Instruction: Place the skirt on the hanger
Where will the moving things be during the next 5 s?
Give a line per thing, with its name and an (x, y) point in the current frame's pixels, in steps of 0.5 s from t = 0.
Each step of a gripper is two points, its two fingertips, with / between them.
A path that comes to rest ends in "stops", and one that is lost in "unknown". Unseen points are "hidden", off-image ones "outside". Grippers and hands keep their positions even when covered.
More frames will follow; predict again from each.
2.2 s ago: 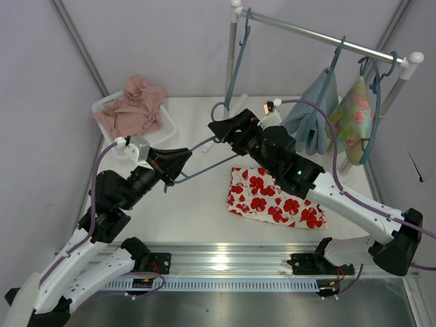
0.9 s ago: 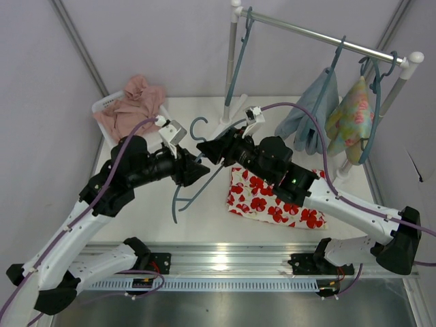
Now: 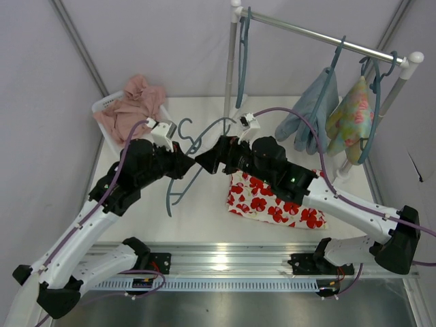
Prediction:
blue plastic hanger: (193, 157) (191, 176) (191, 172) (193, 170) (193, 174) (200, 180) (200, 183) (198, 187) (200, 189) stops
white skirt with red flowers: (277, 196) (277, 196) (277, 196) (277, 196) (275, 196) (277, 197) (270, 197) (264, 198) (259, 197) (255, 197) (249, 197)
robot's left gripper: (193, 160)/(194, 160) (188, 178)/(190, 178) (188, 175)/(190, 175) (190, 173)/(192, 173) (191, 176)/(192, 176) (197, 183)/(199, 183) (198, 185)/(200, 185) (197, 188)/(199, 188) (202, 190)/(203, 190) (201, 192)/(202, 192) (199, 193)/(201, 193)
robot's right gripper: (196, 158)/(213, 155) (218, 179)/(237, 177) (228, 193)/(244, 192) (227, 195)/(241, 194) (231, 193)/(235, 193) (236, 196)/(236, 196) (229, 186)/(229, 186) (226, 185)/(226, 185) (221, 184)/(221, 184) (211, 184)/(211, 184) (204, 189)/(213, 189)

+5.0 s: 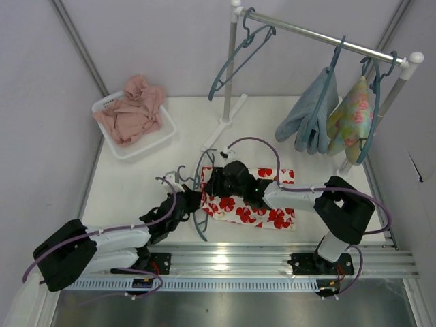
blue plastic hanger: (199, 191) (198, 191) (197, 191) (196, 191) (199, 190) (202, 191) (208, 190) (214, 190) (221, 190) (225, 189) (226, 189)
robot's left gripper: (199, 193)/(201, 192) (198, 193)/(200, 193) (198, 193)/(199, 193) (197, 194)/(199, 194) (199, 193)/(201, 193) (204, 193)/(206, 193) (210, 192)/(211, 192) (214, 193)/(216, 193) (223, 193)/(225, 193) (228, 192)/(229, 192) (229, 192)/(230, 192)
robot's right gripper: (204, 189)/(212, 188) (212, 186)/(213, 185) (208, 202)/(208, 202) (200, 201)/(200, 201) (230, 179)/(230, 179) (264, 204)/(264, 204) (256, 206)/(256, 206) (245, 202)/(245, 202) (242, 198)/(242, 198) (266, 197)/(266, 197) (267, 205)/(267, 205)

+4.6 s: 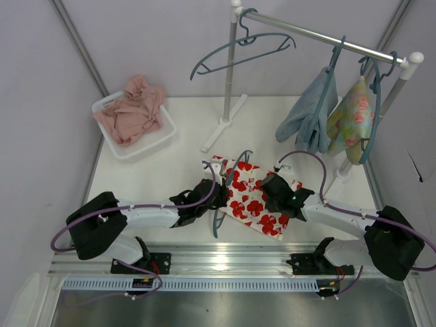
blue plastic hanger: (225, 189) (226, 189) (227, 189) (228, 188) (227, 186) (225, 181) (225, 158) (224, 136) (225, 141) stops
white skirt with red flowers: (251, 196) (244, 194) (238, 190) (238, 190) (238, 191) (236, 188) (237, 167) (237, 150) (237, 158) (238, 163) (240, 168)
robot's left gripper: (228, 192)/(229, 192) (229, 192)/(230, 193) (229, 192)/(231, 192) (230, 190)/(231, 191) (228, 188)/(229, 189) (227, 180)/(229, 181) (227, 155)/(229, 156) (225, 134)/(227, 135) (229, 140)/(231, 141) (230, 143)/(232, 144) (229, 144)/(231, 145)
robot's right gripper: (270, 203)/(270, 203) (263, 203)/(263, 203) (254, 200)/(254, 200) (253, 200)/(253, 200) (256, 201)/(256, 201) (251, 177)/(251, 177) (260, 170)/(260, 170) (258, 154)/(258, 154) (241, 132)/(248, 134) (235, 123)/(242, 121) (235, 123)/(242, 119)

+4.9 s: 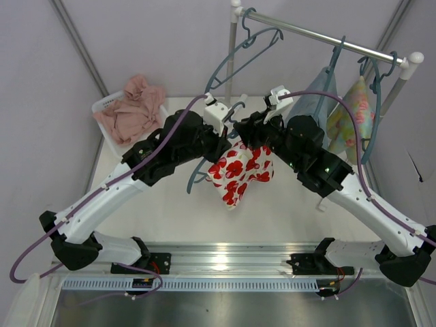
blue plastic hanger: (226, 142) (228, 142) (226, 141) (227, 138) (227, 137) (228, 134) (229, 129) (229, 125) (232, 119) (246, 93) (265, 67)
white skirt with red flowers: (240, 168) (239, 168) (238, 169) (234, 167) (234, 165) (235, 162) (236, 159) (239, 151) (243, 142) (256, 116) (273, 93)
robot's left gripper: (229, 144)/(231, 145) (230, 144)/(232, 145) (228, 143)/(230, 144) (219, 139)/(228, 145) (217, 143)/(224, 147) (211, 146)/(216, 149) (214, 145)/(216, 147) (215, 138)/(217, 139) (222, 133)/(224, 134) (236, 102)/(238, 103) (256, 75)/(258, 76)
robot's right gripper: (235, 123)/(242, 119) (231, 122)/(237, 119) (231, 119)/(232, 119) (230, 115)/(231, 114) (229, 115)/(230, 115) (229, 112)/(230, 112) (230, 108)/(231, 108) (227, 103)/(244, 97) (257, 116)/(284, 113) (249, 176)/(272, 168) (256, 180)/(279, 172)

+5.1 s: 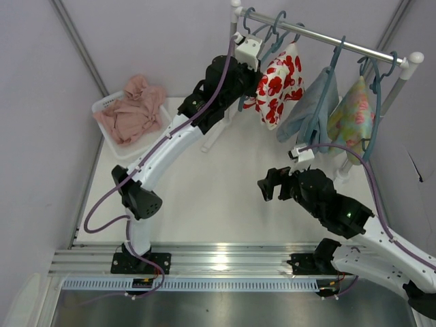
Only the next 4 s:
blue plastic hanger: (270, 59) (277, 61) (286, 66) (290, 68) (288, 70) (289, 81) (289, 78) stops
white skirt with red flowers: (278, 86) (282, 87) (290, 89) (295, 89) (290, 93) (278, 104) (281, 101) stops
robot's left gripper: (260, 74)/(262, 75) (268, 77)/(270, 78) (278, 80)/(280, 81) (281, 82)/(283, 83) (273, 79)/(290, 87) (239, 68)/(267, 81) (151, 130)/(179, 134) (150, 174)/(173, 169) (149, 175)/(171, 167)
robot's right gripper: (259, 181)/(282, 174) (263, 179)/(287, 173) (266, 178)/(290, 172) (267, 178)/(291, 173) (264, 179)/(288, 174) (259, 177)/(283, 171) (231, 182)/(252, 174) (203, 174)/(225, 166) (208, 162)/(230, 156)

